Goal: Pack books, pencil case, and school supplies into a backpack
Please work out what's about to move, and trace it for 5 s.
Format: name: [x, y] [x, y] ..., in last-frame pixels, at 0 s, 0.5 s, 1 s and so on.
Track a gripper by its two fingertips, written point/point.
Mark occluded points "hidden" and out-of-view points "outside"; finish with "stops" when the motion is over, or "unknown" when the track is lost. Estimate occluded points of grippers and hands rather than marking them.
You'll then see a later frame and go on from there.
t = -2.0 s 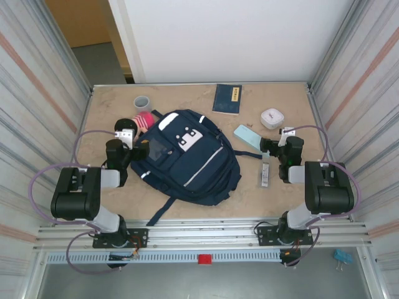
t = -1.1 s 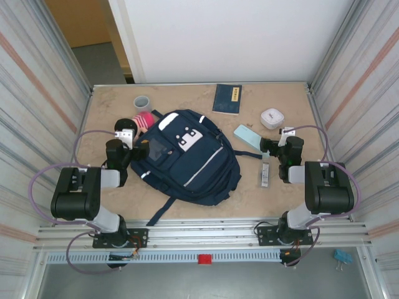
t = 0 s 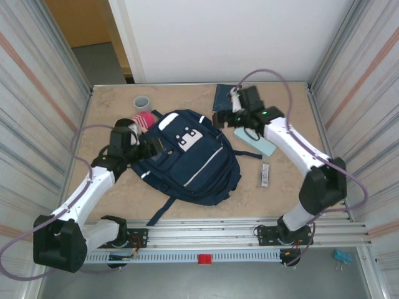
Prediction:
navy blue backpack: [186, 157] [190, 161] [190, 159] [190, 157] [190, 155] [191, 154] [190, 154] [189, 153] [182, 154] [177, 155] [176, 157]
robot's left gripper: [147, 148]/[159, 144] [154, 170]/[164, 164] [159, 149]/[170, 144] [164, 168]/[173, 163] [160, 154]/[170, 148] [177, 147]/[187, 156] [201, 160]/[207, 176] [203, 162]/[206, 174] [190, 153]/[190, 154] [174, 149]/[174, 149] [173, 150]/[173, 150]
robot's right gripper: [218, 118]/[238, 115] [215, 161]/[233, 162] [215, 162]/[235, 166] [220, 162]/[236, 168] [206, 164]/[223, 170] [230, 147]/[245, 154] [231, 154]/[246, 161] [230, 153]/[244, 161] [230, 150]/[243, 151] [224, 158]/[232, 153] [214, 159]/[217, 155]

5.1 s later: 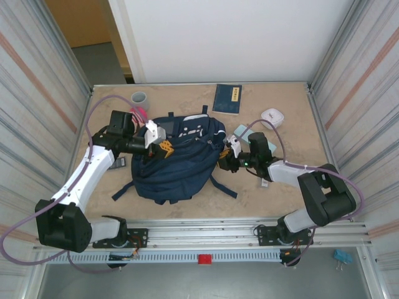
navy blue backpack: [176, 157] [177, 157] [179, 155] [180, 153] [182, 151] [178, 148] [175, 150] [175, 153] [175, 154] [175, 152] [176, 150]
doll in pink striped outfit: [128, 123] [128, 123] [128, 123] [128, 123] [128, 123] [121, 124] [115, 125] stops
robot's left gripper: [173, 149]/[173, 150] [172, 148]/[172, 148] [176, 143]/[177, 143] [178, 144]/[178, 144] [177, 142]/[178, 142] [174, 139]/[174, 140] [173, 142]/[173, 142] [168, 143]/[168, 144] [169, 145]/[169, 145] [170, 141]/[170, 141] [174, 137]/[174, 138]
robot's right gripper: [215, 159]/[217, 156] [218, 159]/[219, 158] [217, 163]/[218, 163] [215, 164]/[218, 161] [218, 159]/[219, 159] [217, 158]/[217, 157] [220, 156]/[227, 151] [213, 155]/[218, 147] [211, 153]/[211, 152] [212, 155]/[212, 154] [208, 161]/[209, 160]

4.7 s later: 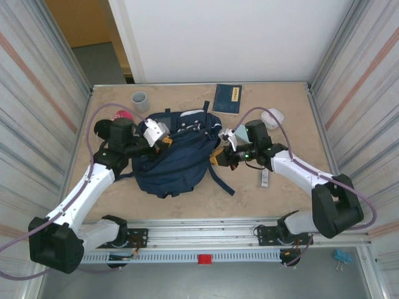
navy blue backpack: [175, 152] [177, 148] [179, 145] [180, 145] [180, 146] [180, 146] [178, 146] [176, 146] [176, 146] [178, 145] [181, 144]
robot's left gripper: [171, 139]/[171, 140] [177, 137]/[178, 137] [184, 137]/[185, 137] [181, 138]/[181, 139] [183, 141]/[184, 141] [173, 139]/[180, 146] [175, 171]/[185, 173] [182, 169]/[190, 169] [185, 169]/[186, 169] [178, 171]/[178, 171] [182, 172]/[182, 172]
robot's right gripper: [211, 157]/[211, 157] [204, 163]/[205, 163] [194, 167]/[194, 167] [207, 152]/[215, 157] [198, 147]/[202, 152] [199, 148]/[199, 148] [195, 144]/[195, 145] [191, 145]/[191, 145] [191, 147]/[191, 147] [201, 144]/[202, 144] [196, 142]/[202, 150]

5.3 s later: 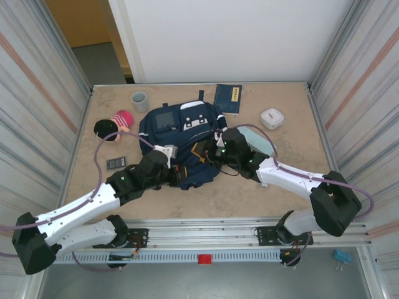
navy blue backpack: [181, 143] [191, 145] [198, 153] [198, 153] [200, 155] [194, 154] [181, 147] [180, 145] [181, 145] [180, 147] [173, 151]
robot's left gripper: [186, 171]/[186, 171] [164, 167]/[164, 167] [160, 158]/[160, 158] [157, 151]/[157, 151] [152, 150]/[161, 151] [136, 136]/[151, 134] [137, 143]/[151, 139] [142, 145]/[155, 141] [168, 149]/[180, 146] [168, 158]/[180, 155] [153, 164]/[165, 159]
robot's right gripper: [193, 148]/[195, 151] [204, 130]/[204, 131] [209, 119]/[209, 119] [209, 118]/[209, 118] [206, 119]/[206, 120] [196, 120]/[197, 121] [183, 131]/[183, 131] [184, 147]/[189, 148] [212, 138]/[223, 142] [219, 116]/[231, 119] [217, 100]/[228, 103]

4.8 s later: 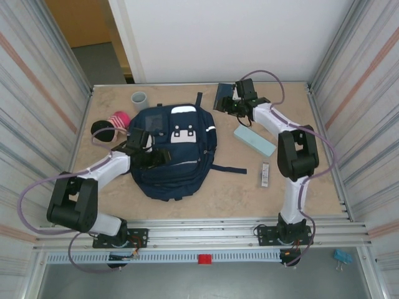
dark blue book with yellow label: [228, 98] [228, 98] [230, 102] [232, 115] [232, 131] [233, 147] [234, 148] [235, 148] stops
light blue pencil case: [255, 140] [255, 140] [255, 141] [257, 144] [263, 149] [268, 154] stops
robot's left gripper: [156, 163]/[168, 158] [151, 163]/[163, 158] [149, 155]/[162, 150] [148, 152]/[161, 146] [155, 152]/[167, 147] [198, 147]/[209, 145] [219, 149]/[229, 147] [222, 156]/[231, 154] stops
robot's right gripper: [220, 104]/[231, 107] [215, 97]/[225, 100] [218, 103]/[227, 106] [225, 123]/[234, 126] [224, 152]/[234, 156] [238, 139]/[249, 143] [243, 149]/[251, 150] [247, 154]/[251, 155] [247, 155]/[251, 156] [247, 157]/[251, 158] [246, 159]/[249, 160]

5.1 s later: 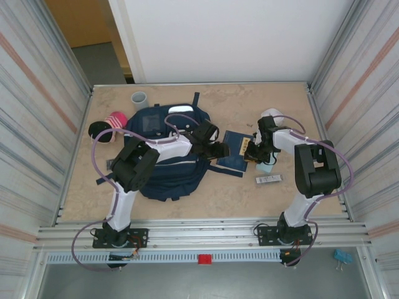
dark blue book with yellow label: [236, 151] [236, 152] [235, 151] [231, 150] [230, 135] [236, 121] [238, 119] [225, 139] [212, 160] [207, 160] [206, 150]
robot's left gripper: [220, 157]/[229, 155] [222, 158]/[230, 154] [222, 156]/[230, 152] [224, 159]/[228, 158] [223, 141]/[225, 141] [227, 133]/[228, 134] [228, 131]/[229, 132] [206, 129]/[214, 139] [188, 144]/[196, 167] [196, 163]/[196, 165] [187, 147]/[187, 149]
robot's right gripper: [246, 159]/[249, 160] [248, 160]/[250, 161] [248, 160]/[249, 161] [243, 160]/[245, 161] [247, 133]/[256, 137] [246, 129]/[253, 132] [245, 129]/[246, 129] [243, 137]/[244, 136] [227, 164]/[227, 163] [223, 165]/[225, 155] [233, 153]/[237, 139]

